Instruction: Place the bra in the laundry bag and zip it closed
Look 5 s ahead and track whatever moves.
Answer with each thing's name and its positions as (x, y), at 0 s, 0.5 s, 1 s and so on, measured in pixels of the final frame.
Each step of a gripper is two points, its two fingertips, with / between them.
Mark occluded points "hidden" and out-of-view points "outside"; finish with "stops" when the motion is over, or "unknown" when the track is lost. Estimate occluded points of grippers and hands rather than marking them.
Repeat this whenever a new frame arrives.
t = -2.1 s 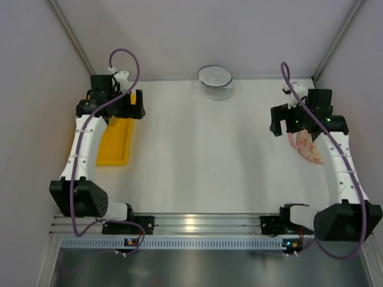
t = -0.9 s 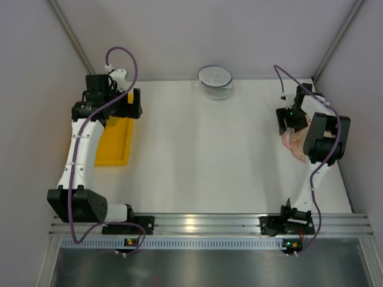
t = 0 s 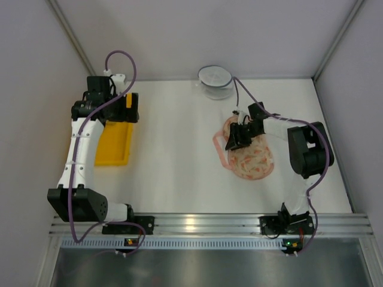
pink patterned laundry bag: (248, 149) (242, 148) (243, 148) (243, 148) (217, 149) (199, 151) (206, 154) (212, 156) (209, 156) (204, 154) (198, 153)
robot's left gripper: (117, 116)/(138, 117) (114, 114)/(136, 115) (109, 116)/(131, 115) (106, 117)/(129, 116) (109, 118)/(131, 116) (116, 116)/(136, 115) (126, 115)/(144, 114) (147, 129)/(158, 130) (181, 149)/(188, 151) (163, 142)/(170, 144) (154, 132)/(164, 133)
robot's right gripper: (226, 149)/(231, 149) (219, 143)/(227, 141) (210, 148)/(216, 145) (212, 145)/(214, 144) (195, 146)/(195, 146) (199, 121)/(199, 121) (253, 137)/(253, 137) (268, 147)/(270, 147) (273, 142)/(292, 140) (277, 133)/(296, 128) (275, 131)/(294, 127)

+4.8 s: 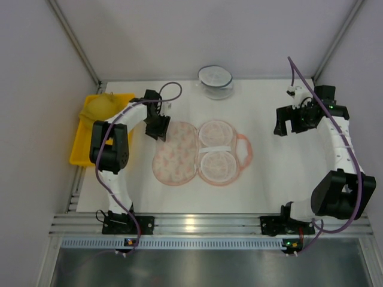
mustard yellow bra: (102, 111) (102, 111) (102, 111) (102, 111) (102, 111) (102, 110) (118, 93) (159, 98) (195, 142) (208, 159) (211, 174)
robot's left gripper: (158, 139)/(165, 141) (125, 95)/(139, 94) (105, 109)/(114, 109) (116, 115)/(124, 115) (121, 117)/(121, 117) (112, 96)/(112, 96) (113, 72)/(113, 72) (152, 68)/(152, 68) (192, 123)/(192, 123) (206, 140)/(206, 140) (220, 148)/(220, 148)
robot's right gripper: (275, 132)/(294, 128) (276, 124)/(295, 119) (271, 123)/(290, 118) (271, 127)/(289, 122) (271, 130)/(289, 125) (270, 130)/(288, 125) (269, 127)/(287, 122) (268, 122)/(286, 117) (268, 130)/(286, 124) (268, 137)/(286, 132) (267, 140)/(285, 135)

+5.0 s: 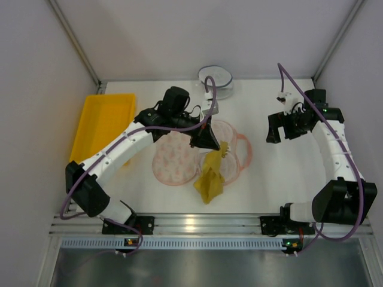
mustard yellow bra: (211, 175) (218, 168) (216, 154) (214, 146) (213, 145) (213, 145) (213, 145) (213, 145) (215, 152) stops
robot's left gripper: (220, 148)/(220, 148) (223, 146)/(223, 146) (219, 118)/(219, 118) (213, 121)/(215, 124) (205, 121)/(209, 127) (222, 162)/(223, 171) (221, 167)/(222, 176) (227, 171)/(227, 171) (223, 183)/(223, 183) (221, 126)/(225, 137) (206, 118)/(211, 126)
robot's right gripper: (267, 140)/(285, 135) (267, 143)/(284, 137) (267, 143)/(284, 137) (266, 144)/(284, 139) (263, 149)/(277, 145) (260, 150)/(271, 147) (255, 152)/(265, 151) (242, 159)/(247, 159) (240, 161)/(244, 161) (240, 153)/(244, 153) (238, 146)/(242, 146)

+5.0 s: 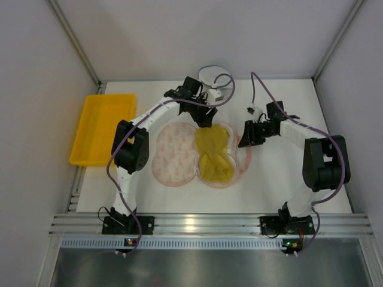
pink patterned laundry bag: (197, 155) (197, 155) (197, 155) (197, 155) (197, 155) (197, 155) (197, 155) (197, 155) (198, 151) (213, 152) (218, 155)
robot's left gripper: (206, 118)/(211, 126) (209, 124)/(212, 129) (216, 125)/(216, 125) (222, 125)/(223, 128) (213, 125)/(217, 135) (158, 129)/(168, 130) (152, 148)/(159, 147) (158, 152)/(158, 152) (163, 133)/(163, 133) (215, 133)/(215, 133) (238, 159)/(238, 159)
robot's right gripper: (238, 146)/(242, 146) (236, 146)/(240, 146) (234, 148)/(237, 148) (235, 146)/(238, 146) (238, 144)/(242, 143) (249, 147)/(253, 147) (250, 151)/(254, 150) (251, 151)/(255, 151) (248, 152)/(252, 151) (248, 152)/(251, 152) (262, 151)/(265, 151)

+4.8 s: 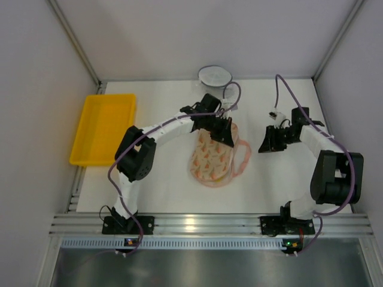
pink patterned laundry bag: (216, 155) (221, 156) (209, 156) (201, 157) (200, 157) (200, 157) (205, 155) (213, 151) (218, 148) (219, 146) (215, 145)
robot's left gripper: (234, 146)/(234, 146) (238, 159)/(238, 159) (217, 168)/(217, 168) (191, 171)/(190, 172) (187, 171)/(186, 172) (188, 171)/(186, 172) (191, 169)/(187, 170) (198, 147)/(188, 154) (188, 131)/(195, 140) (199, 147)/(208, 146) (200, 148)/(200, 148)
robot's right gripper: (259, 151)/(262, 151) (263, 152)/(267, 152) (271, 141)/(275, 141) (253, 132)/(261, 131) (217, 140)/(223, 138) (205, 143)/(208, 142) (208, 148)/(208, 148) (224, 141)/(224, 141) (233, 144)/(233, 144) (234, 145)/(234, 145) (231, 142)/(239, 146)

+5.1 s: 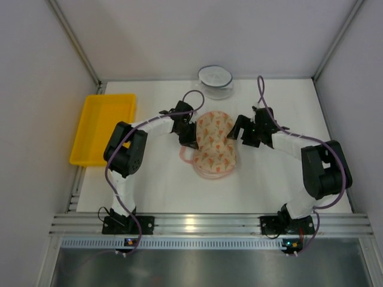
robot's left gripper: (198, 148)/(198, 148) (198, 144)/(198, 144) (199, 142)/(199, 142) (199, 141)/(199, 141) (199, 141)/(199, 141) (197, 141)/(199, 141) (181, 97)/(196, 106) (225, 141)/(224, 157) (232, 175)/(226, 183) (230, 171)/(224, 177) (225, 172)/(224, 172)
robot's right gripper: (229, 136)/(243, 142) (232, 133)/(244, 131) (226, 149)/(231, 153) (224, 148)/(229, 154) (225, 145)/(230, 152) (225, 151)/(225, 151) (225, 150)/(225, 150) (224, 148)/(224, 148) stops

